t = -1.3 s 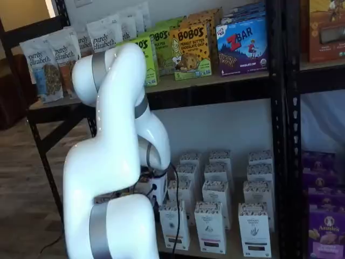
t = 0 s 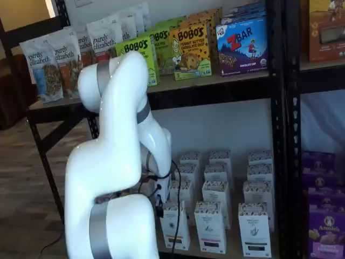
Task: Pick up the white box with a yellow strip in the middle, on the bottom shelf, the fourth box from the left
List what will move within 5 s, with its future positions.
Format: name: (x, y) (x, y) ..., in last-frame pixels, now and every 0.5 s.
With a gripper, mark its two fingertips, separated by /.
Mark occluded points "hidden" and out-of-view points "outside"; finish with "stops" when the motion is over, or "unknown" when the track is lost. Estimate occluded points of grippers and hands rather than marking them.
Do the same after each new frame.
gripper: (161, 211)/(166, 193) (163, 210)/(168, 193) (165, 208)/(170, 191) (167, 209)/(172, 192) (170, 210)/(174, 194) (172, 212)/(177, 196) (171, 214)/(176, 199) (171, 216)/(176, 200) (171, 217)/(176, 202) stops

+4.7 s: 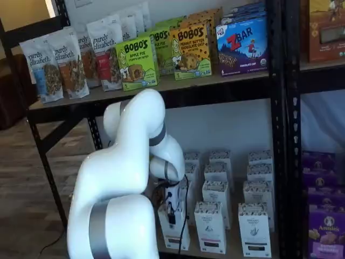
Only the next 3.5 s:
white box with yellow strip: (174, 226) (174, 226) (174, 225) (173, 226) (170, 229) (167, 234) (163, 233) (158, 214)
gripper: (172, 216)/(176, 204) (172, 216)/(175, 205) (171, 215)/(174, 206) (171, 216)/(174, 206) (167, 219)/(170, 209) (163, 224)/(166, 214) (158, 223)/(162, 212) (152, 205)/(156, 194)

